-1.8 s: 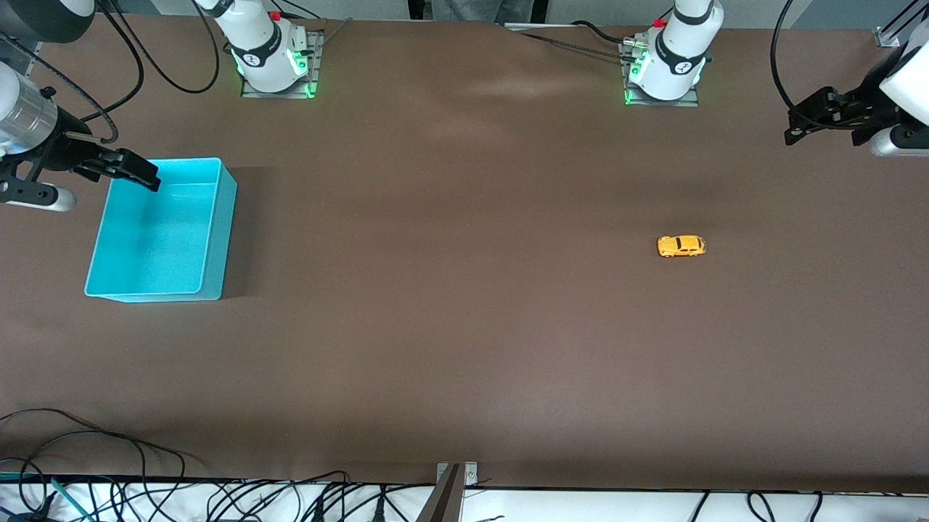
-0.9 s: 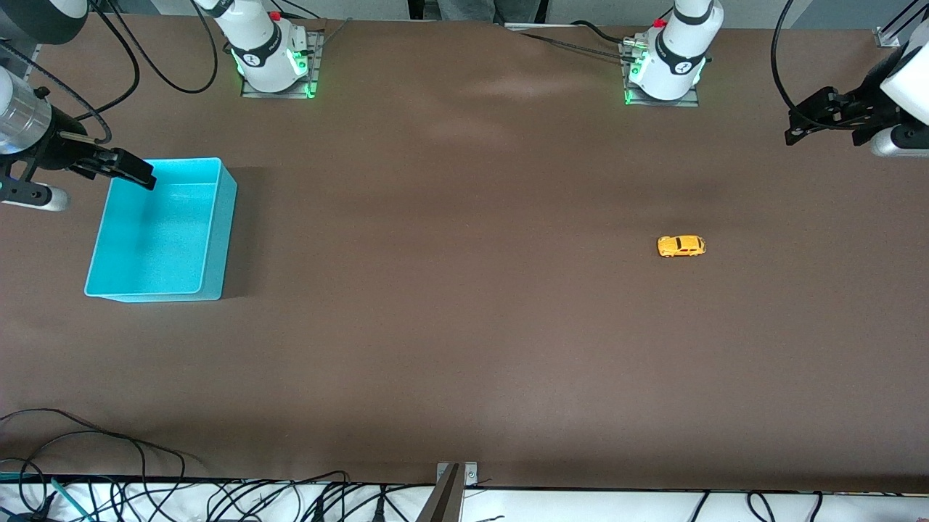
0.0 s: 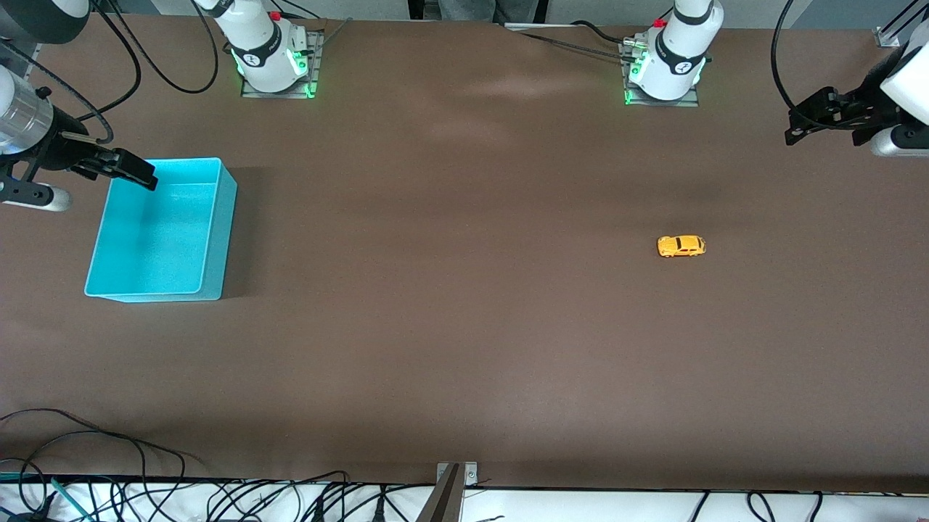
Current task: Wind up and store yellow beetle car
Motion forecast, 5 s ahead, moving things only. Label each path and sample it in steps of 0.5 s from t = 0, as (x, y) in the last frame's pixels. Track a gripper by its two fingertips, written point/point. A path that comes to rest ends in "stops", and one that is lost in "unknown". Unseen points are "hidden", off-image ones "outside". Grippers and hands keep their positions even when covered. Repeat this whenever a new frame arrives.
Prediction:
robot's left gripper: (790, 138)/(851, 138) (790, 138)/(851, 138) (788, 137)/(849, 138) (788, 146)/(848, 146) (792, 159)/(849, 158) (789, 164)/(846, 163) (770, 183)/(823, 181) (732, 220)/(778, 218) (701, 233)/(742, 232) (693, 222)/(730, 237) (692, 213)/(716, 245)

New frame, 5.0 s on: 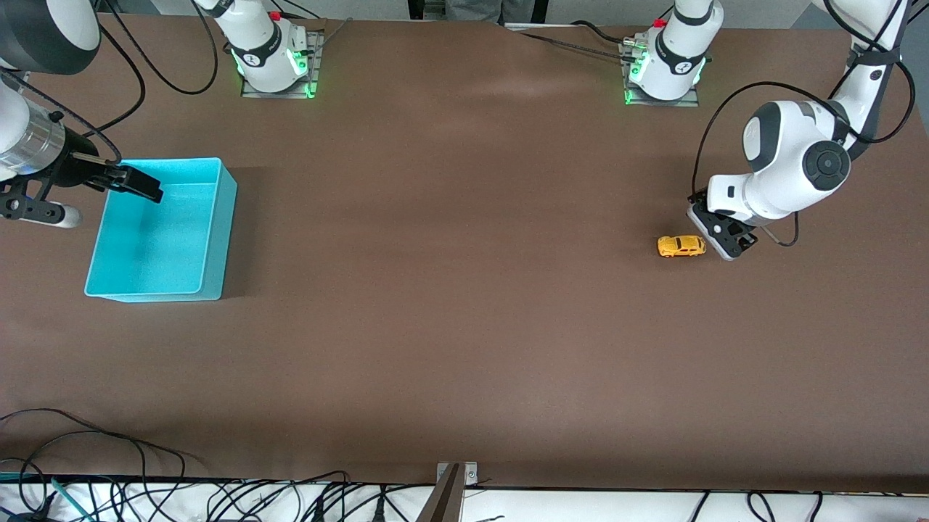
yellow beetle toy car: (681, 246) (681, 246) (681, 246) (681, 247) (684, 254) (686, 254) (689, 254) (701, 254) (719, 254) (742, 254) (747, 255)
robot's left gripper: (692, 214)/(717, 245) (693, 225)/(703, 261) (686, 232)/(692, 267) (682, 235)/(686, 266) (682, 244)/(684, 260) (685, 245)/(685, 261) (687, 245)/(688, 261) (697, 245)/(699, 260) (719, 245)/(720, 261) (743, 246)/(744, 261) (747, 246)/(749, 262)

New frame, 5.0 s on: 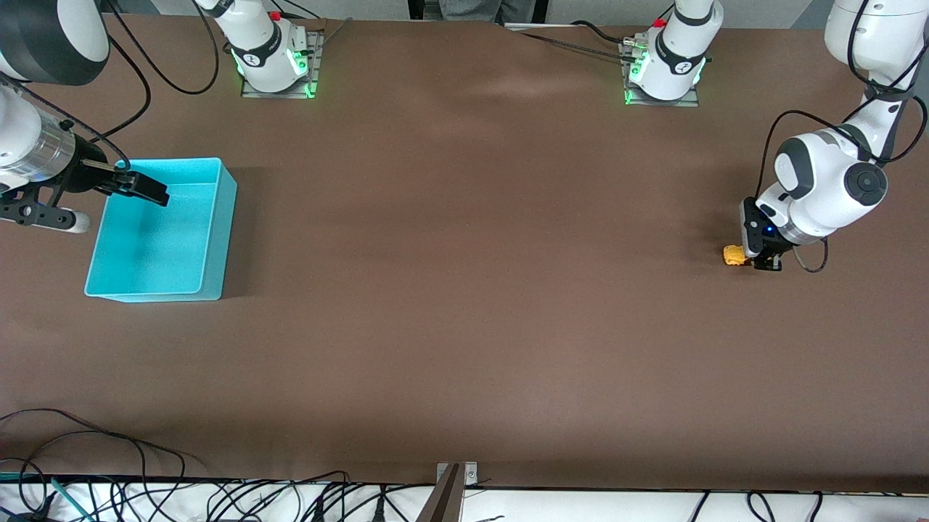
yellow beetle toy car: (748, 255) (746, 253) (678, 264) (589, 281) (464, 306) (398, 319) (380, 323) (363, 326) stops
robot's left gripper: (747, 247)/(749, 262) (744, 244)/(749, 272) (744, 242)/(749, 276) (746, 244)/(752, 279) (763, 246)/(772, 283) (784, 234)/(797, 272) (824, 202)/(845, 242) (844, 146)/(878, 190) (836, 99)/(891, 136) (791, 96)/(852, 111) (801, 110)/(864, 119)
robot's right gripper: (114, 191)/(164, 200) (114, 191)/(164, 200) (114, 191)/(164, 200) (114, 191)/(164, 200) (118, 192)/(167, 202) (121, 219)/(170, 216) (175, 259)/(214, 232) (259, 308)/(282, 269) (325, 331)/(336, 292) (352, 337)/(360, 300) (355, 340)/(361, 304)

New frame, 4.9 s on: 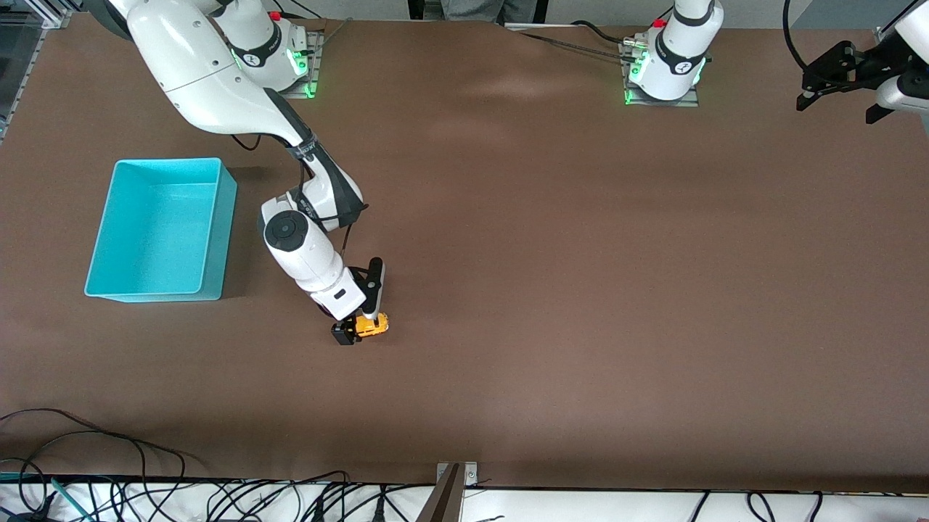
yellow beetle toy car: (363, 326) (363, 326) (363, 328) (310, 317) (253, 303) (167, 280) (165, 254) (176, 232) stops
robot's left gripper: (802, 105)/(865, 116) (793, 123)/(854, 131) stops
robot's right gripper: (357, 339)/(363, 303) (356, 342)/(362, 307) (361, 338)/(364, 320) (328, 342)/(333, 322) (233, 304)/(249, 287) (150, 281)/(170, 266) (149, 251)/(167, 238) (163, 234)/(179, 223) (165, 232)/(181, 221) (161, 233)/(181, 220) (138, 239)/(167, 222)

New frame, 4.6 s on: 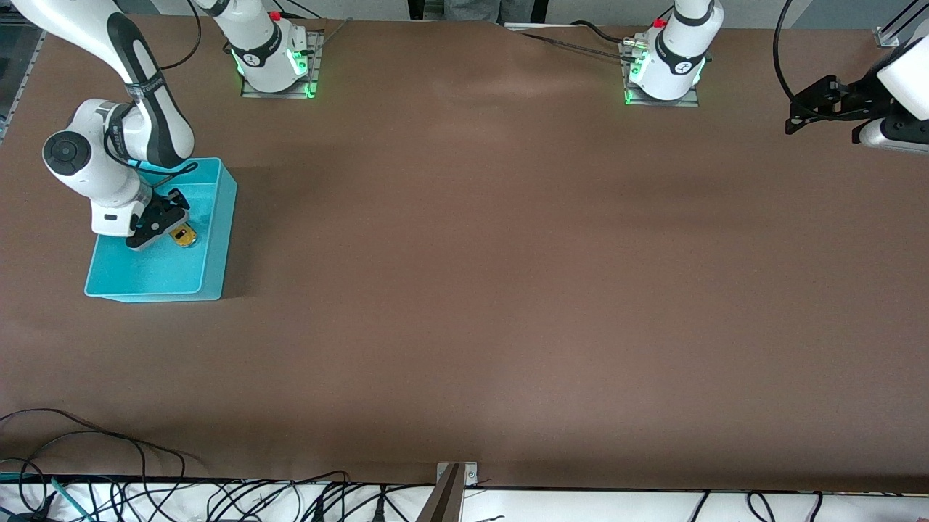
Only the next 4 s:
robot's right gripper: (159, 234)/(182, 219) (135, 238)/(164, 221) (91, 227)/(130, 213) (49, 210)/(102, 202) (44, 184)/(99, 182) (50, 172)/(107, 172) (54, 175)/(109, 176) (54, 181)/(110, 182) (55, 181)/(110, 185)

